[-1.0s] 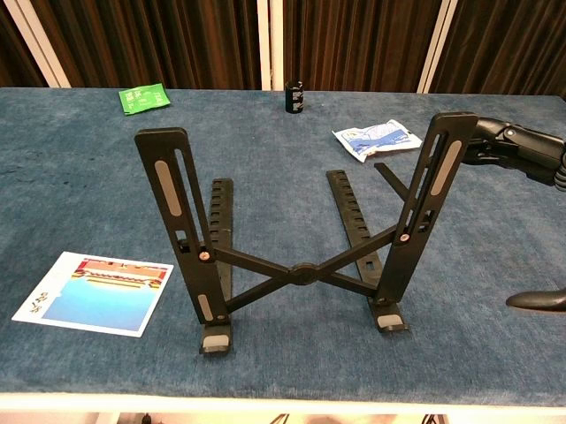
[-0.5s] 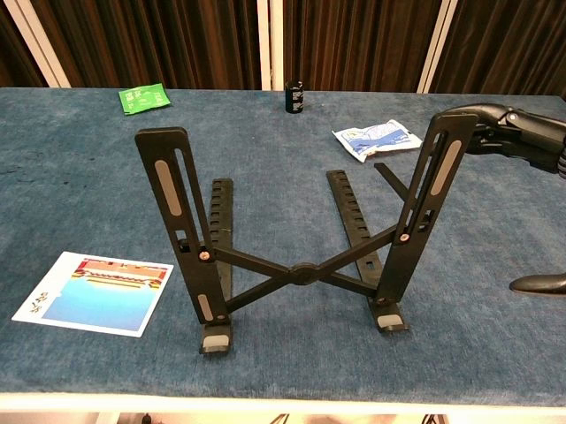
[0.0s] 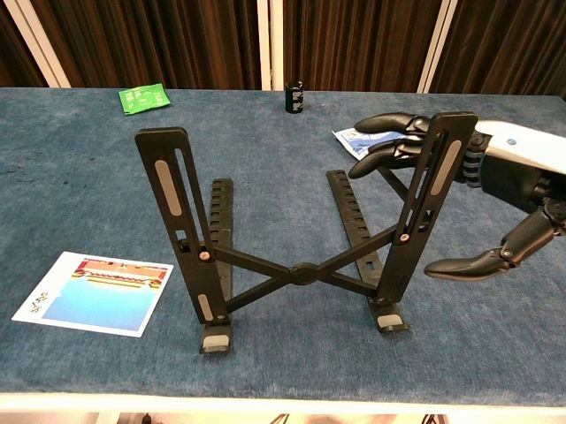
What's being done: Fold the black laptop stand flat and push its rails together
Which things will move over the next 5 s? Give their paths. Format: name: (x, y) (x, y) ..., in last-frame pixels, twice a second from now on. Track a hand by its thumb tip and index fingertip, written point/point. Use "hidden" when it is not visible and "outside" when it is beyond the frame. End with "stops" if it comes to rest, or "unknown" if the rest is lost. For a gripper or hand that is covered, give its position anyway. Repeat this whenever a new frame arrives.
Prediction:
black laptop stand: (302, 233) (302, 231) (304, 241) (305, 242) (305, 242) (301, 246) (294, 253) stops
left robot hand: outside outside outside outside (62, 299)/(126, 197) (41, 270)/(98, 169) (27, 230)/(80, 133) (114, 211)/(172, 132) (175, 213)/(225, 139) (195, 215)/(242, 146) (201, 213)/(247, 150)
right robot hand: (425, 270)/(356, 126) (415, 288)/(349, 175) (420, 288)/(351, 208) (417, 285)/(354, 208) (395, 278)/(347, 186) (371, 205)/(357, 121) (378, 142)/(383, 65) (396, 208)/(368, 123) (402, 258)/(409, 230) (391, 259)/(397, 234) (380, 257)/(383, 234)

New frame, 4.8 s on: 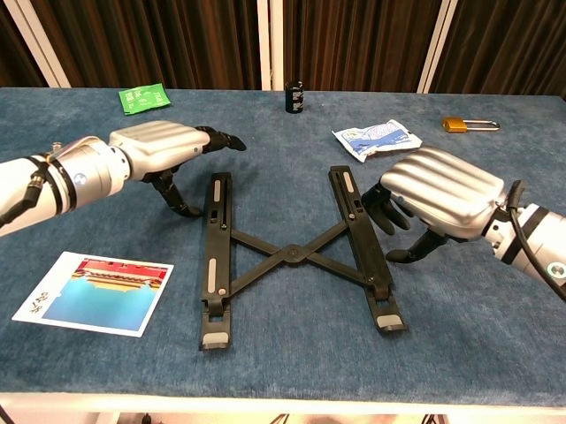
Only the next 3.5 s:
black laptop stand: (294, 253) (284, 251) (277, 248) (272, 255) (271, 256) (271, 256) (274, 246) (279, 243)
left robot hand: (201, 214)/(245, 148) (203, 212)/(251, 152) (225, 213)/(269, 163) (243, 216)/(282, 160) (159, 178)/(198, 85) (123, 177)/(160, 79) (107, 176)/(143, 78) (73, 176)/(113, 79)
right robot hand: (386, 256)/(392, 233) (371, 257)/(370, 234) (341, 256)/(342, 233) (316, 261)/(319, 238) (322, 298)/(221, 216) (314, 285)/(210, 240) (294, 273)/(242, 249) (310, 254)/(220, 198)

